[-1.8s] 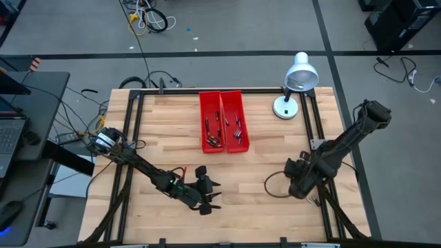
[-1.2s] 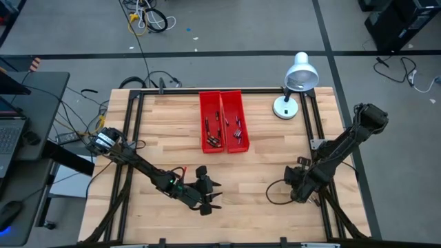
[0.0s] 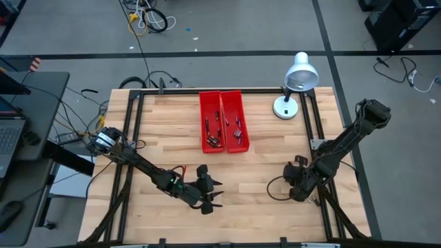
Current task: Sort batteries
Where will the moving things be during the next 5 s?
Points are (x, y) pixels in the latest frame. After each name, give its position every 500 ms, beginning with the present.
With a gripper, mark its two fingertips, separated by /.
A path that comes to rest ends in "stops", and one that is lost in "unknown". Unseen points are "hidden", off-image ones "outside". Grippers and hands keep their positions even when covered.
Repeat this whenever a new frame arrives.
purple battery: hidden hidden hidden hidden (248, 156) (239, 130) (236, 131) stops
robot's right gripper: (288, 182)/(289, 179) (288, 185)/(288, 180) (288, 182)/(288, 181) (277, 182)/(277, 181) (246, 155)/(246, 155) (239, 129)/(239, 128) (236, 126)/(238, 122) (250, 140)/(252, 134) (270, 173)/(271, 169) (286, 194)/(287, 190) (303, 207)/(304, 203)

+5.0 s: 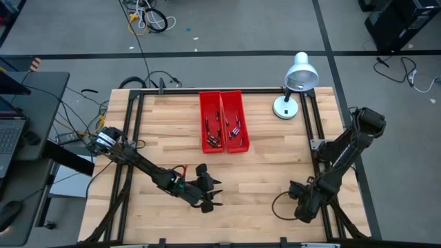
robot's right gripper: (303, 207)/(304, 203) (304, 207)/(306, 203) (305, 201)/(307, 198) (303, 202)/(305, 198) (308, 197)/(309, 193) (315, 199)/(316, 195) (313, 203)/(315, 198) (316, 206)/(317, 201) (316, 206)/(316, 204) (315, 210)/(315, 208) (286, 203)/(286, 201)

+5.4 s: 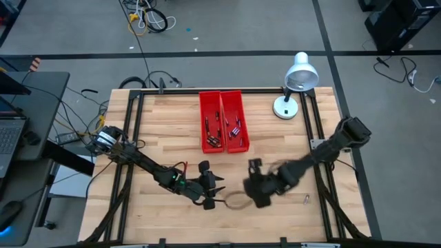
black and copper battery: hidden (215, 130) (214, 127) (211, 124) (209, 121) stops
robot's left gripper: (224, 180)/(225, 187) (218, 175)/(220, 182) (215, 172)/(217, 178) (214, 171)/(215, 178) (215, 169)/(217, 175) (218, 170)/(220, 177) stops
robot's right gripper: (247, 184)/(247, 182) (217, 140)/(217, 138) (214, 122)/(216, 116) (225, 129)/(226, 123) (262, 149)/(262, 143) (292, 175)/(293, 169) (307, 193)/(306, 188) (311, 202)/(310, 198) (311, 200)/(310, 197) (306, 201)/(305, 197) (305, 210)/(305, 206)

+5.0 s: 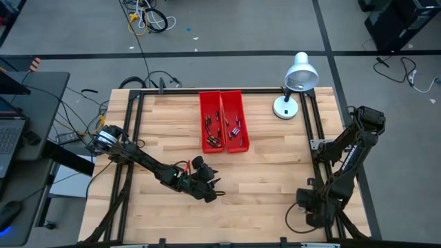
purple battery: hidden hidden hidden hidden hidden (256, 167) (238, 144) (234, 126) (235, 129) (235, 132) (237, 133)
robot's left gripper: (218, 172)/(221, 178) (218, 172)/(221, 178) (219, 174)/(222, 180) (219, 179)/(221, 186) (221, 176)/(223, 183) (220, 174)/(223, 181) (214, 167)/(217, 173) (204, 156)/(208, 163) (204, 152)/(208, 158) (204, 157)/(207, 164) (203, 156)/(206, 162)
robot's right gripper: (305, 208)/(305, 205) (301, 221)/(301, 217) (300, 222)/(300, 218) (299, 221)/(299, 220) (282, 213)/(282, 212) (259, 179)/(260, 179) (242, 142)/(242, 141) (235, 126)/(235, 125) (234, 124)/(235, 120) (235, 144)/(236, 138) (240, 161)/(240, 161)

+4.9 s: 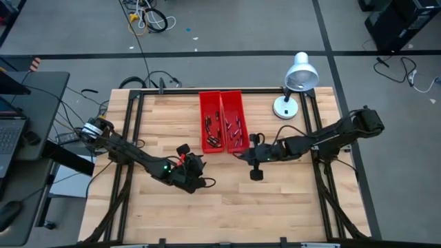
purple battery: (229, 127) (229, 126) (228, 125) (227, 124) (227, 122) (227, 122) (227, 122) (227, 122) (228, 120) stops
purple battery: (236, 133) (235, 131) (233, 130) (232, 129) (232, 128) (232, 127) stops
red bin of black batteries: (212, 122) (211, 121) (209, 120) (208, 119) (207, 118) (207, 118) (207, 118) (208, 117) (209, 116) stops
red bin of purple batteries: (235, 122) (234, 121) (232, 120) (232, 119) (232, 118) (232, 117) (232, 117) (232, 117) (232, 115) stops
robot's left gripper: (204, 156)/(207, 162) (203, 156)/(206, 162) (204, 150)/(207, 156) (203, 141)/(207, 147) (210, 142)/(213, 148) (210, 143)/(213, 149) (193, 145)/(196, 151) (193, 139)/(197, 144) (195, 135)/(199, 140) (195, 134)/(199, 139) (196, 130)/(200, 135)
robot's right gripper: (239, 159)/(239, 158) (236, 163)/(236, 163) (232, 154)/(232, 154) (232, 153)/(232, 153) (232, 150)/(232, 150) (232, 155)/(232, 155) (232, 158)/(232, 158) (231, 157)/(231, 157) (231, 148)/(231, 148) (230, 142)/(230, 142) (230, 143)/(230, 143)

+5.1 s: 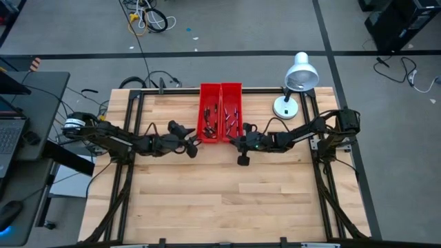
robot's left gripper: (196, 130)/(200, 134) (201, 133)/(204, 138) (199, 135)/(202, 141) (188, 136)/(190, 143) (186, 135)/(188, 142) (174, 126)/(177, 132) (175, 135)/(177, 142) (176, 139)/(177, 144) (175, 135)/(176, 138) (168, 137)/(168, 140) (170, 142)/(169, 145)
robot's right gripper: (230, 142)/(230, 142) (226, 148)/(226, 148) (229, 150)/(229, 150) (248, 140)/(248, 140) (269, 140)/(269, 140) (273, 140)/(273, 140) (280, 138)/(280, 138) (282, 140)/(282, 140) (286, 140)/(286, 140) (285, 141)/(285, 141) (280, 144)/(280, 144)

